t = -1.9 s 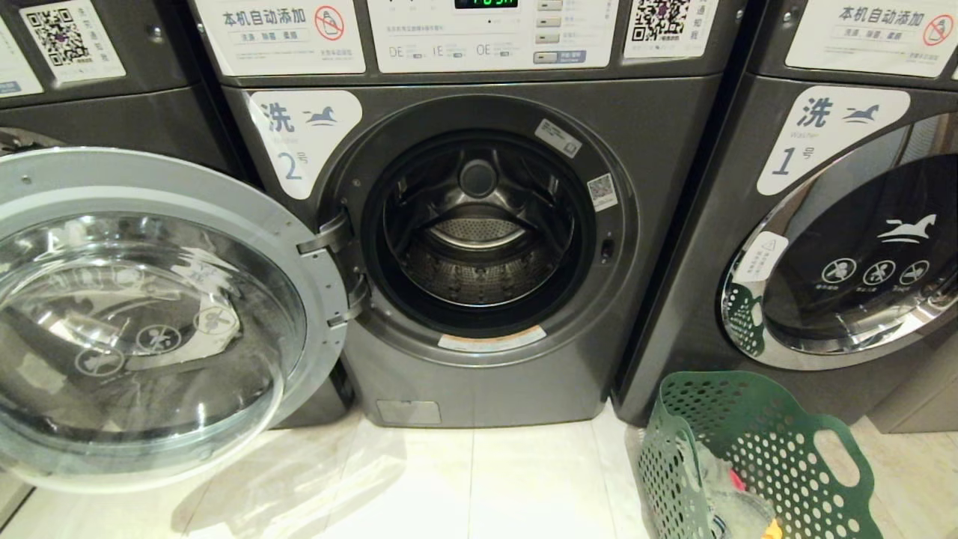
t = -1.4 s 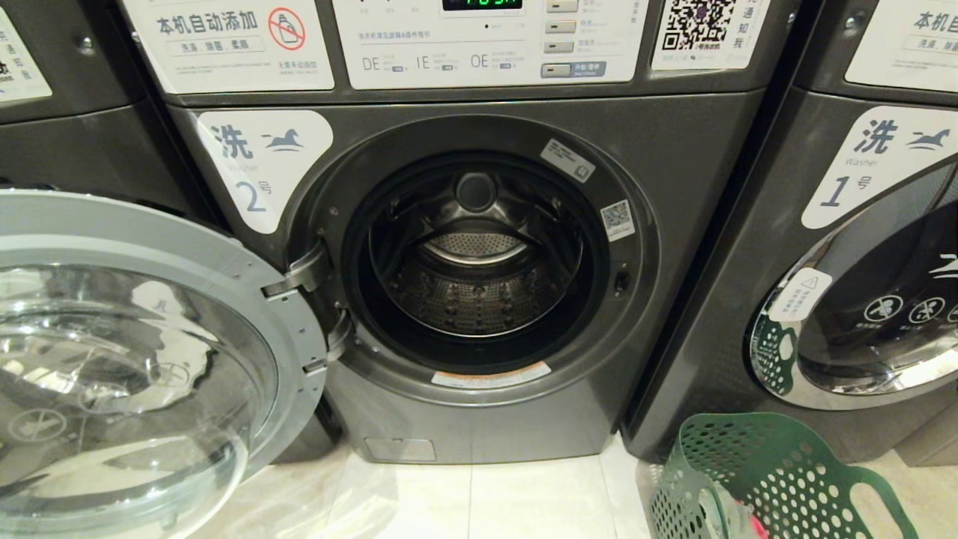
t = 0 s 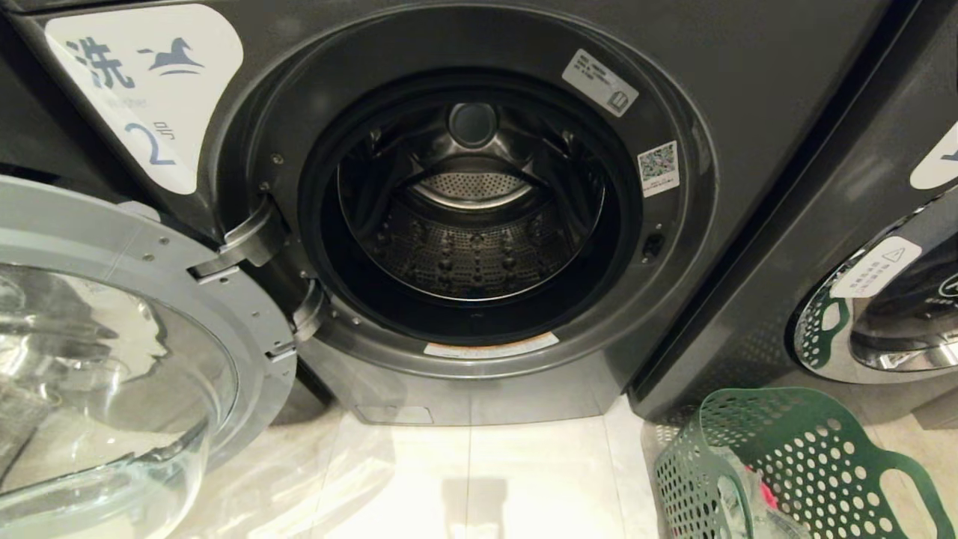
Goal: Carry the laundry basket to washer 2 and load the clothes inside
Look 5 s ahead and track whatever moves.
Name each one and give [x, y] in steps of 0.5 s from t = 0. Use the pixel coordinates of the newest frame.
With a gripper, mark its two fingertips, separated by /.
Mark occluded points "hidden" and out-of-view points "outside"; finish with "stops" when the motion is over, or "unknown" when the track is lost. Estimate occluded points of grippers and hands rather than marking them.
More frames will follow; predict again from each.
red garment: [757, 502] [748, 489] stops
robot's right gripper: outside outside outside outside [914, 536]/outside [857, 517]/outside [803, 505]/outside [775, 530]/outside [748, 521]/outside [724, 517]/outside [722, 514]/[771, 532]

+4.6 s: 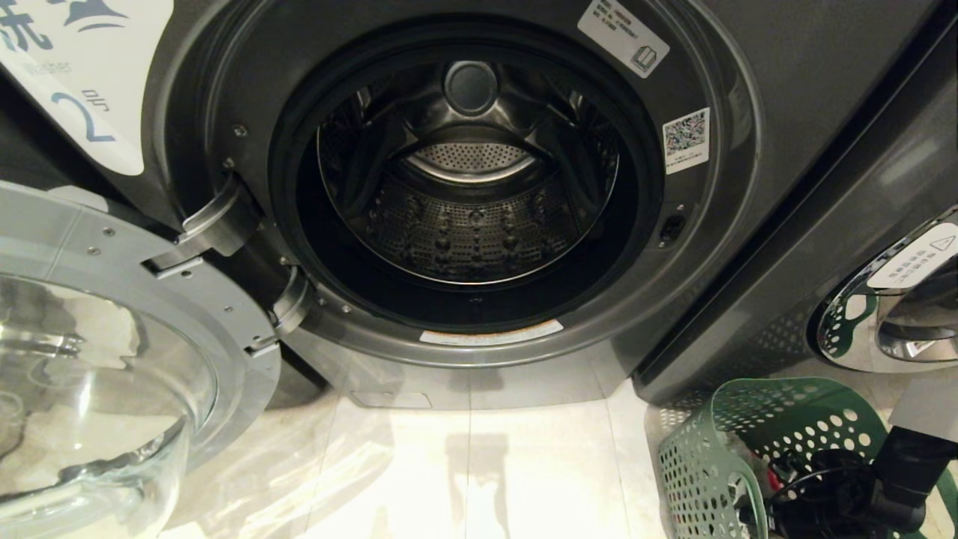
faded gray denim shorts: [759, 503] [759, 503] [759, 503] [757, 502] [762, 500] [787, 498] [833, 485] [865, 474] [763, 464] [648, 382] [533, 299]
robot's right gripper: [726, 519]/outside [717, 512]/[764, 530] [706, 512]/[739, 526] [725, 521]/[734, 526] [758, 538]/outside outside [871, 531]/[886, 537] outside outside/[839, 531] [703, 427]/[715, 411] [556, 341]/[571, 331]

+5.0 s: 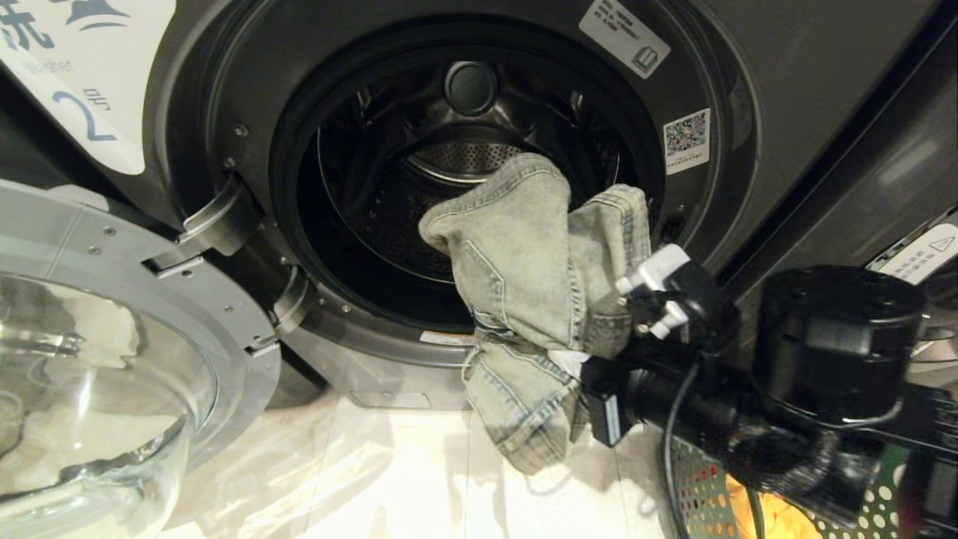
faded gray denim shorts: [533, 299] [513, 225] [497, 189] [487, 208] [479, 218] stops
robot's right gripper: [556, 341]/[571, 331] [498, 243]/[513, 239] [501, 198]/[514, 195] [502, 244]/[514, 241] [488, 223]/[529, 215] [490, 231]/[543, 223] [498, 261]/[553, 251] [554, 408]/[558, 405] [744, 462]/[747, 462] [869, 474]/[873, 475] [835, 494]/[892, 512]

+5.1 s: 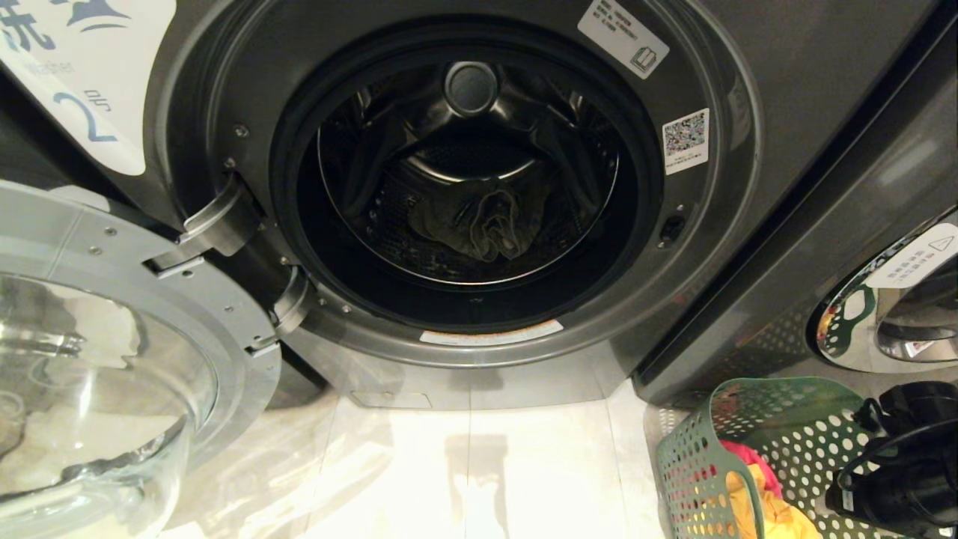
robot's right gripper: [822, 505]/[885, 525] outside outside outside outside outside/[731, 534] outside/[736, 530] outside/[727, 536] outside outside [785, 531]/[793, 529]

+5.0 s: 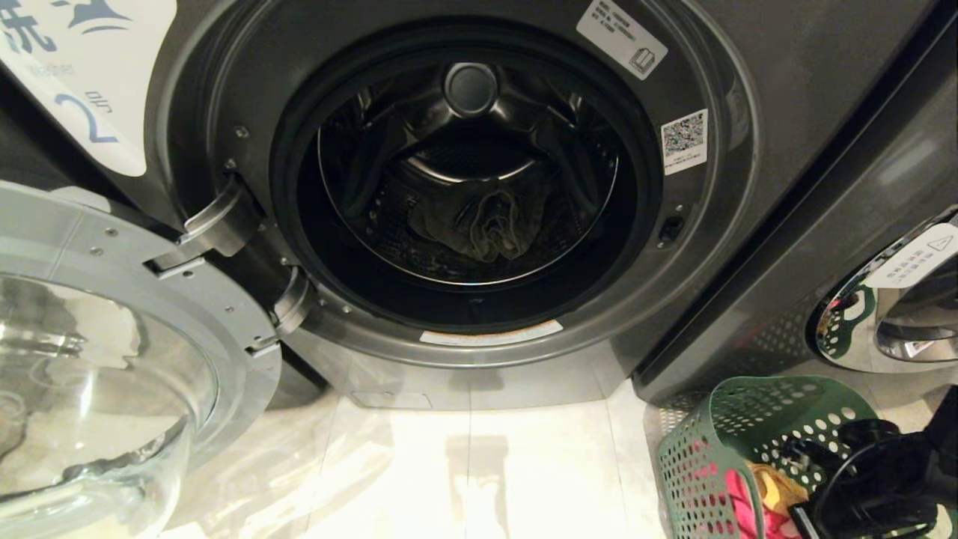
red garment: [748, 500] [782, 486] [811, 469] [814, 462] [824, 459] [836, 439] [846, 414] [853, 403] [852, 422] stops
yellow garment: [780, 499] [822, 473] [838, 424] [827, 398] [838, 391] [854, 364] [870, 329] [877, 309] [868, 319] [866, 318] [880, 332]
robot's right gripper: [785, 531]/[793, 529] [836, 492]/[846, 491] [896, 400]/[898, 400] [878, 381]/[880, 379] [901, 368]/[904, 366] [933, 356]/[937, 354] outside outside outside outside outside

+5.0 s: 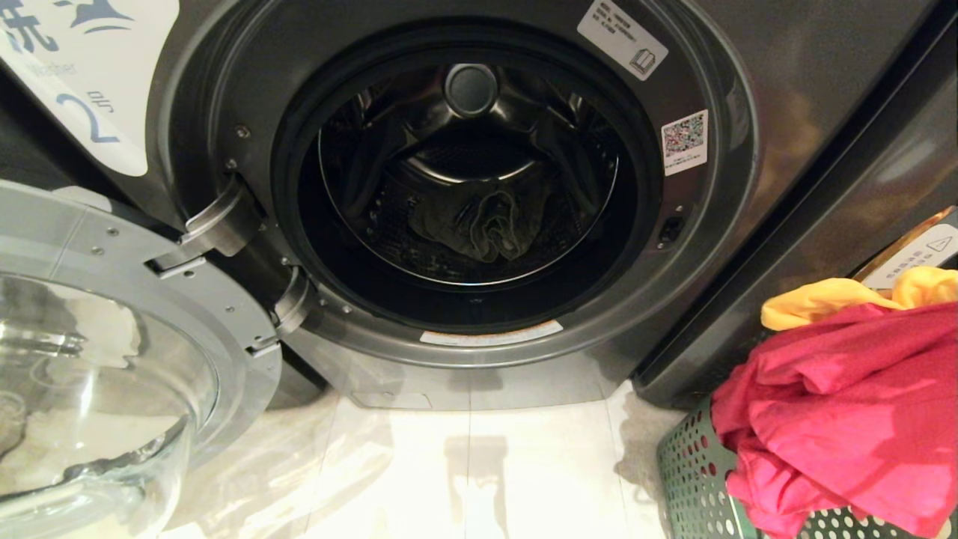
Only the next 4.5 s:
red garment: [849, 416] [848, 475] [828, 499] [789, 498] [760, 486] [751, 486] stops
yellow garment: [880, 332] [887, 430] [865, 470] [823, 485] [789, 482] [781, 485] stops
robot's right gripper: outside outside [943, 489]/[947, 489] [864, 483]/[867, 484] [800, 491]/[803, 491] [744, 494]/[763, 492] [757, 483]/[801, 479] [762, 494]/[820, 494] [745, 476]/[807, 495] [734, 478]/[795, 505]

